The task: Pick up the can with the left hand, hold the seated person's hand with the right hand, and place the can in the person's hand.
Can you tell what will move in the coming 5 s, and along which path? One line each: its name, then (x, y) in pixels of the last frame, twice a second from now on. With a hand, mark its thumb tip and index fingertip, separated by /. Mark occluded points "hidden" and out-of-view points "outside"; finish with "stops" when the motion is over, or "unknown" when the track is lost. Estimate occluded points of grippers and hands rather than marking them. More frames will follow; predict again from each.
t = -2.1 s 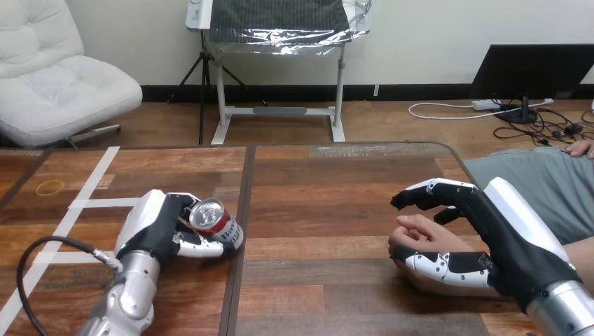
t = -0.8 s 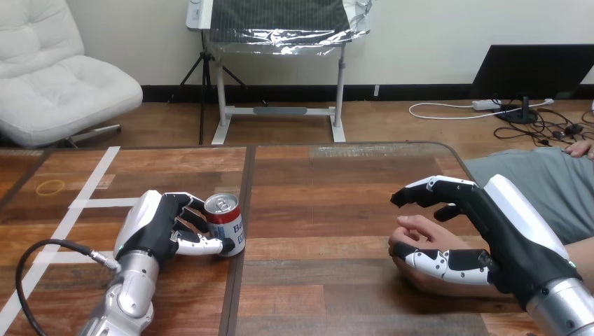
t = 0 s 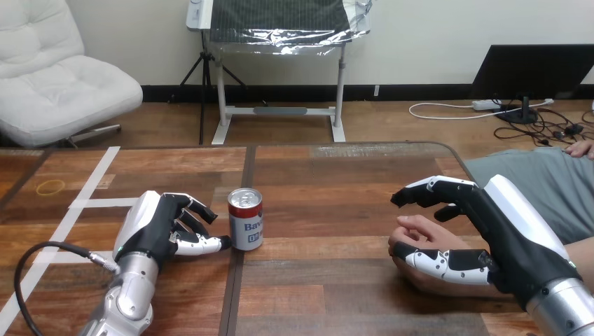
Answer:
left robot hand: (230, 242)/(216, 219) (232, 246)/(218, 219) (234, 245)/(213, 206) (239, 238)/(206, 194) (244, 232)/(197, 183) (246, 228)/(195, 180) (248, 226)/(200, 183) (251, 226)/(206, 187) (256, 226)/(215, 190) (265, 225)/(226, 191) (273, 224)/(235, 192)

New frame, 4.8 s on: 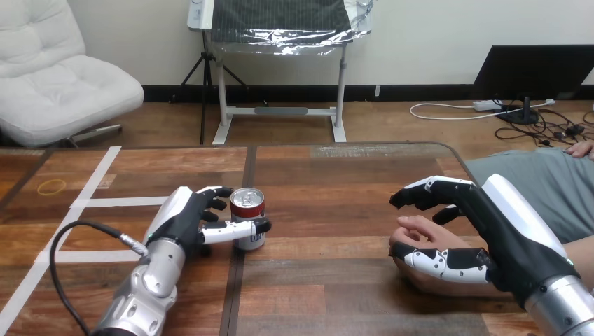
red and white drink can: (247, 219) (247, 219) (247, 219) (247, 219) (249, 220) (253, 227) stops
left robot hand: (270, 225)/(233, 192) (276, 224)/(239, 191) (283, 224)/(245, 189) (286, 226)/(248, 189) (283, 230)/(249, 191) (276, 236)/(251, 198) stops

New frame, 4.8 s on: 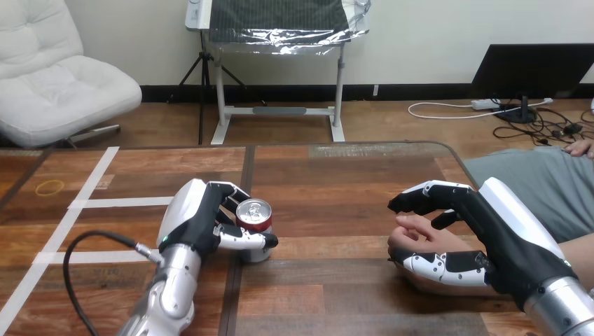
red and white drink can: (254, 230) (255, 227) (270, 212) (301, 189) (326, 169) (342, 156) (351, 159) (357, 163) (361, 164) stops
left robot hand: (277, 241)/(251, 200) (279, 237)/(251, 196) (293, 223)/(266, 180) (326, 202)/(297, 155) (352, 183)/(321, 131) (369, 171)/(338, 118) (378, 174)/(347, 122) (383, 177)/(353, 125) (388, 179)/(357, 126) stops
right robot hand: (389, 253)/(388, 206) (390, 253)/(388, 205) (390, 254)/(388, 205) (392, 254)/(391, 202) (402, 254)/(403, 193) (432, 254)/(433, 183) (465, 269)/(462, 190) (494, 284)/(481, 204) (520, 298)/(493, 219) (536, 309)/(501, 231) (538, 316)/(501, 237)

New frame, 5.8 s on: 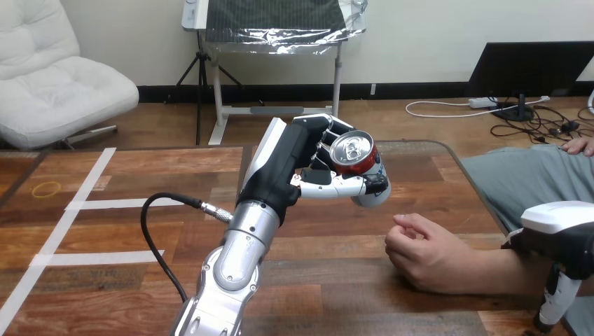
right robot hand: (540, 327)/(502, 246) (535, 326)/(497, 246) (529, 324)/(493, 247) (522, 320)/(488, 248) (516, 316)/(487, 252) (511, 321)/(489, 255) (510, 321)/(491, 255) (510, 320)/(491, 254) (511, 320)/(492, 253) (514, 322)/(497, 252) (514, 319)/(499, 246)
person's hand (left in image): (394, 218)/(414, 236) (394, 218)/(414, 236) (394, 218)/(414, 236) (394, 218)/(414, 236) (394, 221)/(412, 238) (400, 218)/(408, 236) (406, 211)/(401, 232) (407, 208)/(399, 230) (412, 204)/(398, 230) (417, 202)/(390, 235) (419, 195)/(381, 235)

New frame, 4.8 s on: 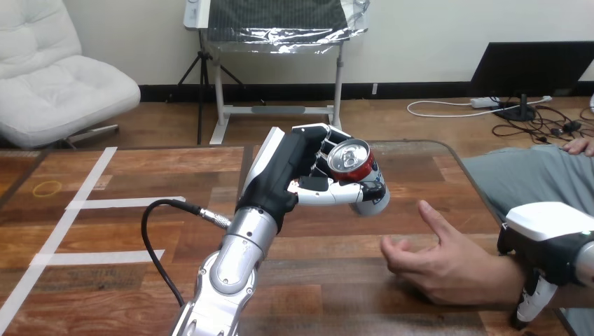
red and white drink can: (358, 177) (365, 179) (372, 182) (379, 184) (390, 183) (399, 181) (407, 177) (413, 179) (419, 180) (426, 190) (431, 193)
left robot hand: (384, 191)/(355, 139) (391, 193)/(361, 142) (398, 195)/(367, 145) (405, 197)/(373, 149) (417, 196)/(385, 149) (429, 195)/(395, 147) (437, 191)/(402, 144) (443, 193)/(409, 144) (450, 195)/(415, 145) (453, 209)/(423, 157) (452, 218)/(425, 163)
right robot hand: (515, 324)/(500, 252) (512, 312)/(497, 238) (509, 301)/(493, 224) (506, 290)/(490, 210) (505, 283)/(489, 204) (506, 279)/(490, 200) (510, 280)/(493, 200) (515, 279)/(495, 199) (520, 279)/(498, 198) (517, 275)/(488, 200) (511, 269)/(479, 192)
person's hand (left in image): (420, 201)/(385, 239) (418, 186)/(375, 229) (415, 171)/(365, 220) (412, 156)/(355, 211) (411, 147)/(364, 209) (414, 141)/(371, 207) (421, 137)/(378, 203) (428, 138)/(383, 205) (434, 139)/(389, 206) (440, 152)/(396, 212) (444, 158)/(403, 207)

